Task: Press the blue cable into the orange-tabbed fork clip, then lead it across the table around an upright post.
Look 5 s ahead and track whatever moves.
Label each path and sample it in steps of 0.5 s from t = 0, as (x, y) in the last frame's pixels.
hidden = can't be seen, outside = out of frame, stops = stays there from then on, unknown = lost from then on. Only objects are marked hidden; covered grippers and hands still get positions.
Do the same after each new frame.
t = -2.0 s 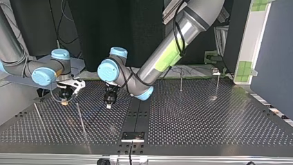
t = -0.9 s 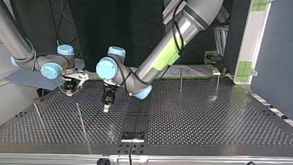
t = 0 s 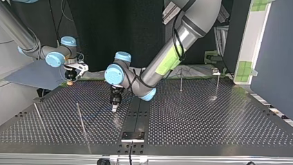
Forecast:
robot's left gripper: (114, 108) (116, 108) (117, 107) (119, 105) (121, 103) (125, 95) (126, 91) (125, 94) (116, 91) (101, 83) (109, 86)
robot's right gripper: (71, 81) (73, 77) (66, 73) (69, 69) (76, 62) (78, 62) (78, 62) (78, 62) (79, 62) (79, 63) (78, 65)

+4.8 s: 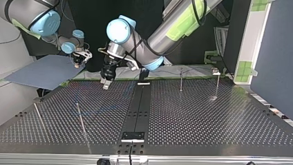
robot's left gripper: (104, 85) (111, 84) (114, 81) (125, 75) (135, 69) (142, 60) (151, 54) (157, 49) stops

